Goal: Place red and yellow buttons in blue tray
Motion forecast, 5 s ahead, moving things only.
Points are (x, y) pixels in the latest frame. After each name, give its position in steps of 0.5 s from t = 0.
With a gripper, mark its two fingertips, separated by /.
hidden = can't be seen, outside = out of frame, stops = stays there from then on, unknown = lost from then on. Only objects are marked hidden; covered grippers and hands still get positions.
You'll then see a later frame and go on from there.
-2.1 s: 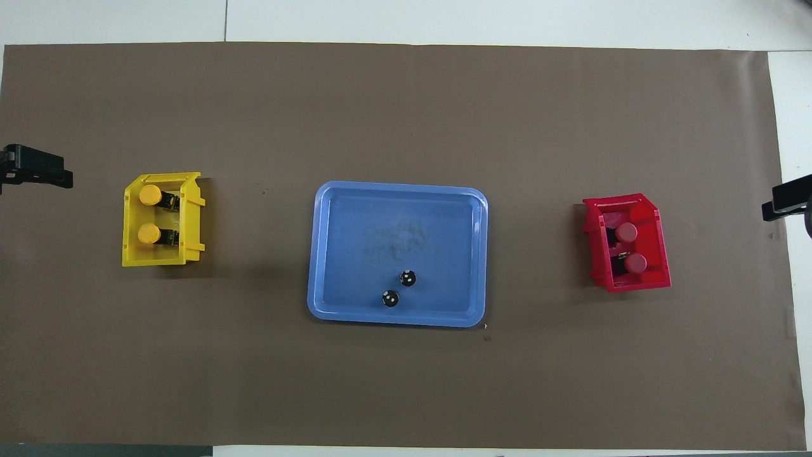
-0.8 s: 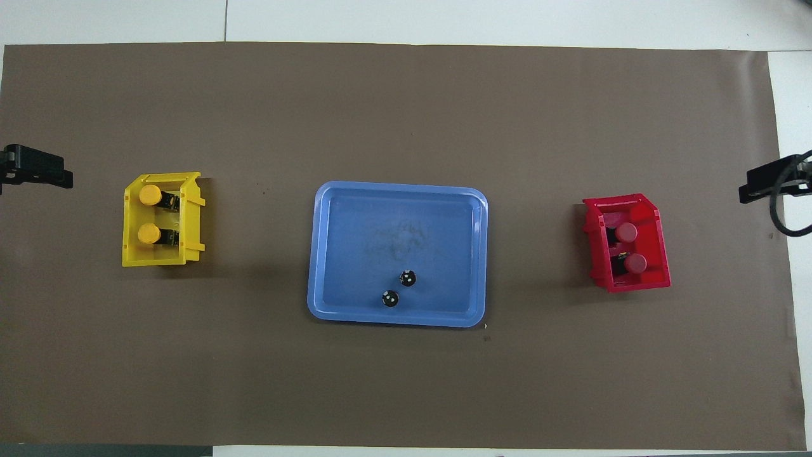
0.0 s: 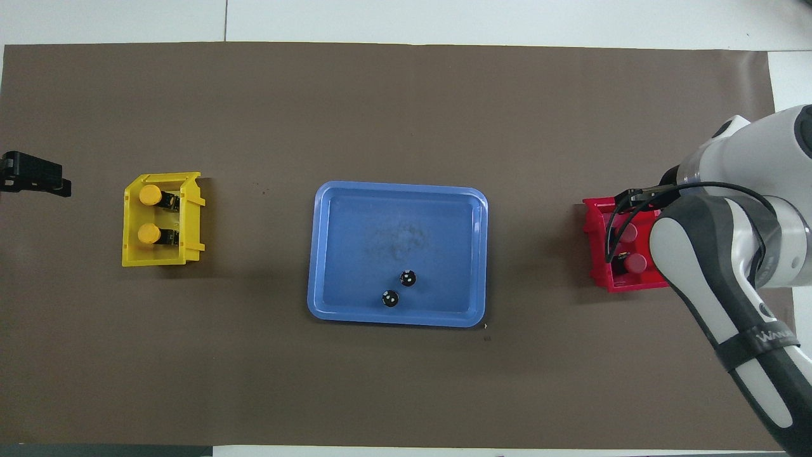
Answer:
red button: (623, 234) (623, 234) (623, 234) (623, 234) (623, 234) (623, 234) (627, 231) (620, 209) (568, 183) hidden hidden
robot's left gripper: (60, 187)/outside (22, 190)/outside (53, 195)/outside (58, 207)/outside (83, 212)/(18, 211) (85, 212)/(19, 211) (87, 212)/(21, 211) (86, 211)/(21, 210) (92, 194)/(30, 195) (134, 188)/(85, 189) (150, 184)/(109, 185)
robot's right gripper: (664, 203)/(623, 207) (648, 220)/(614, 225) (646, 225)/(613, 230) (644, 227)/(613, 233) (644, 226)/(613, 232) (642, 227)/(612, 233) (638, 228)/(617, 232) (675, 197)/(651, 202) (501, 187)/(476, 186) (436, 215)/(413, 214) (427, 231)/(405, 230)

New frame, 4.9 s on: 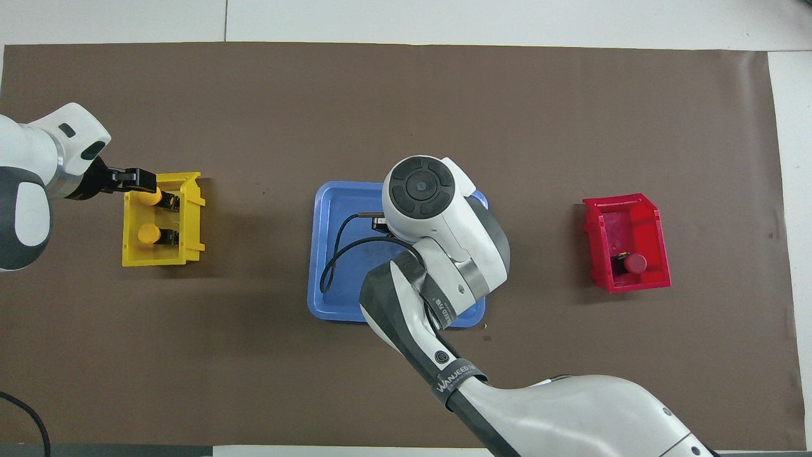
red button: (631, 264) (631, 264) hidden (631, 264) (631, 264) (631, 264) (632, 262) (636, 230) (511, 199) (474, 216) (460, 230)
yellow button: (157, 197) (157, 197) (157, 197) (157, 192) (205, 183) (338, 202) (374, 227) stops
robot's left gripper: (149, 185)/(108, 185) (159, 187)/(120, 188) (170, 193)/(132, 193) (161, 192)/(140, 192) (197, 163)/(173, 164) (359, 200)/(338, 201) (380, 219)/(359, 220) (383, 219)/(352, 221) (300, 201)/(247, 204) (152, 182)/(106, 186) (157, 210)/(120, 213)
robot's right gripper: (425, 231)/(403, 230) (438, 211)/(403, 208) (607, 202)/(567, 206) (665, 251)/(631, 259) (657, 249)/(625, 256) (648, 258)/(619, 264) (642, 260)/(623, 264) (664, 222)/(643, 227) (525, 196)/(502, 195) (475, 214)/(455, 212) (470, 228)/(451, 227)

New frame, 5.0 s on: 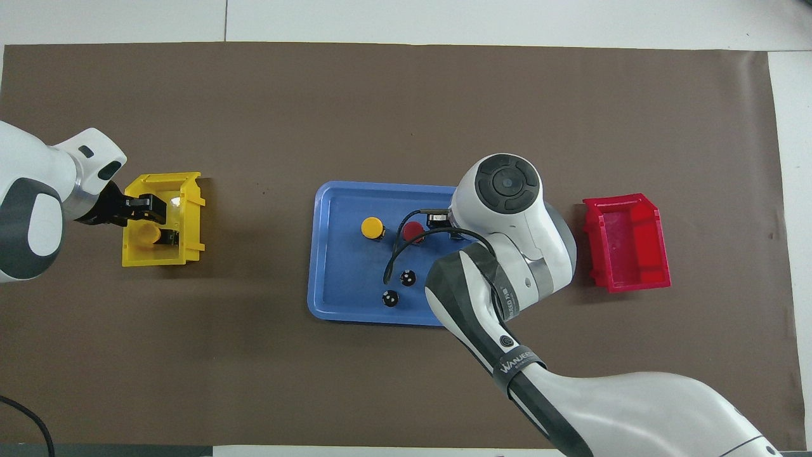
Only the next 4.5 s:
yellow button: (156, 235) (156, 235) (158, 222) (160, 201) (284, 204) (334, 223) stops
robot's left gripper: (158, 213)/(121, 215) (163, 227)/(127, 230) (161, 228)/(134, 231) (137, 207)/(112, 208) (289, 195)/(266, 197) (339, 215)/(317, 215) (343, 216)/(322, 217) (348, 220)/(311, 221) (272, 202)/(215, 205) (112, 201)/(48, 200)
robot's right gripper: (471, 228)/(452, 227) (505, 204)/(457, 198) (674, 180)/(610, 172) (802, 206)/(727, 204) (809, 208)/(734, 207) stops

